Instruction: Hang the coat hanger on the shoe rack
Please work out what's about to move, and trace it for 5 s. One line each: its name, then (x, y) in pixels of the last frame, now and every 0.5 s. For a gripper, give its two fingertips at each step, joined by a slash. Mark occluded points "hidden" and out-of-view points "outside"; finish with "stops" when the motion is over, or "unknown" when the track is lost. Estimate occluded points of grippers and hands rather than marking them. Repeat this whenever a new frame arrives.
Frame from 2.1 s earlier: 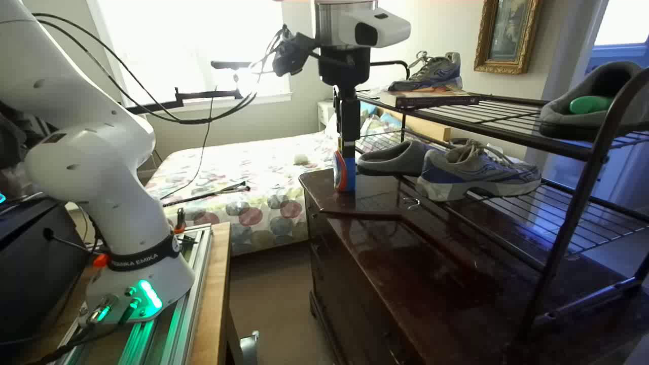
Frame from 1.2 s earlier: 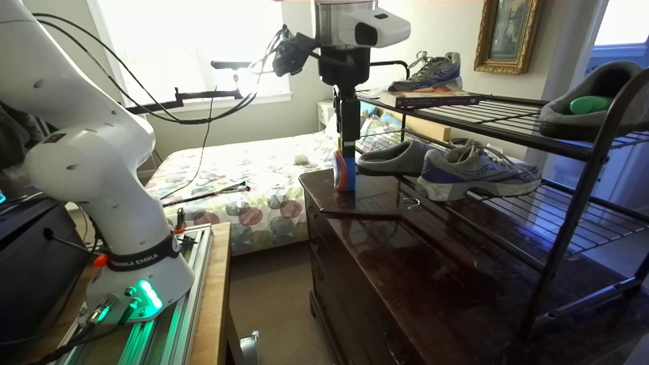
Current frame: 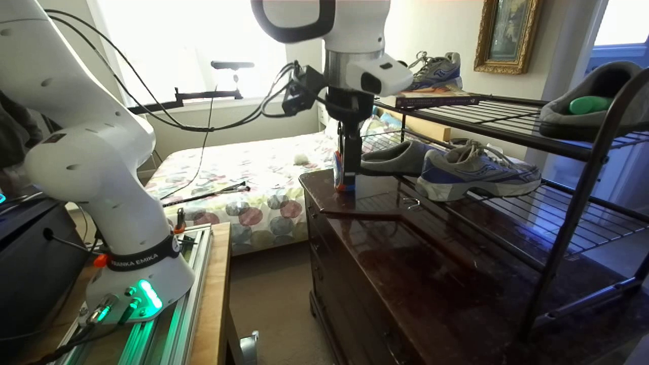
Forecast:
gripper: (348, 185)/(345, 159) (335, 215)/(332, 186) (342, 219)/(344, 192) (338, 223)/(335, 202) (350, 199)/(344, 182) (361, 205)/(355, 189) (375, 191)/(368, 175) (373, 213)/(369, 195) (368, 225)/(364, 208) (364, 223)/(360, 207) (366, 223)/(363, 212)

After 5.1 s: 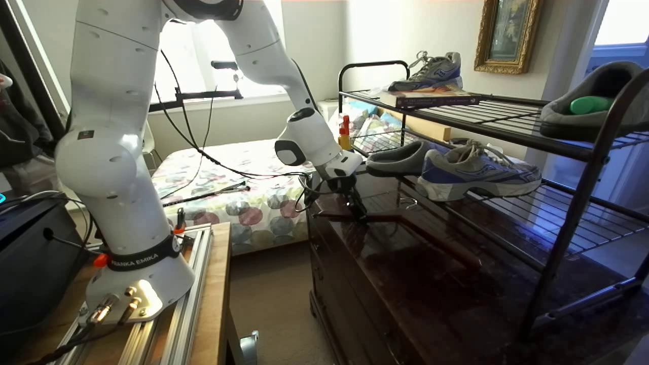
brown wooden coat hanger: (406, 228) (405, 229) (394, 231) (383, 231) (385, 232) (385, 231) (384, 227) (381, 215) (358, 207) (339, 179) (321, 143)
gripper: (366, 222)/(364, 213) (367, 221)/(366, 217) (353, 221)/(352, 217) (339, 226)/(338, 221) (341, 220)/(341, 214) (344, 227)/(344, 221) (343, 209)/(343, 203) (345, 193)/(347, 187) (321, 186)/(325, 181) (304, 144)/(309, 139) (268, 102)/(273, 97)

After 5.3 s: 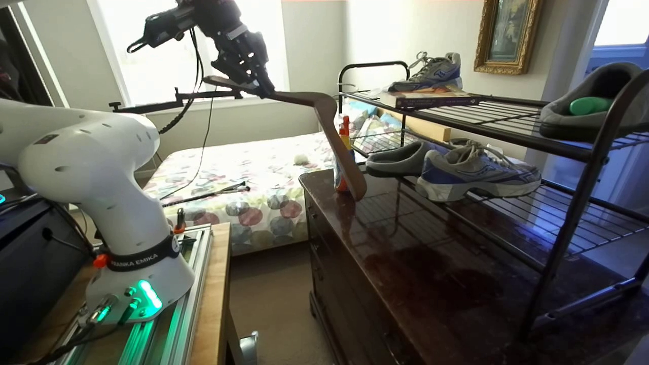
brown wooden coat hanger: (309, 120) (344, 87) (380, 54) (411, 27) (425, 19) (466, 39) (504, 95) (510, 147) (490, 181) (471, 210) (492, 236)
gripper: (267, 96)/(272, 91) (294, 59)/(297, 54) (324, 61)/(326, 56) (356, 34)/(358, 27) (360, 39)/(361, 33) (389, 64)/(390, 57) (416, 112)/(418, 105) (420, 161)/(423, 154) (420, 179)/(423, 171) (412, 204)/(415, 196) (401, 216)/(409, 197)

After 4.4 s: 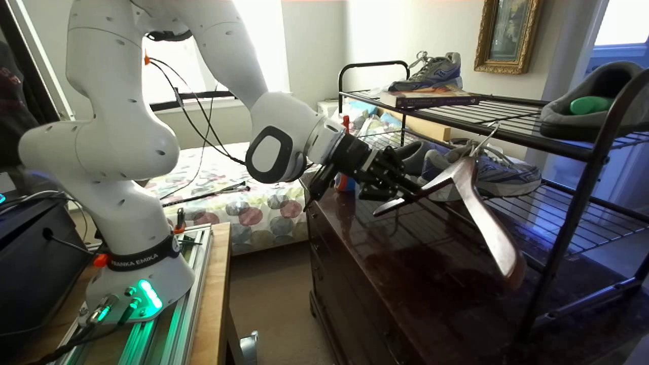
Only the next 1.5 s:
brown wooden coat hanger: (467, 203) (490, 235) (502, 239) (504, 238)
gripper: (414, 199)/(417, 191) (404, 213)/(411, 198) (382, 240)/(398, 214) (371, 253)/(380, 225)

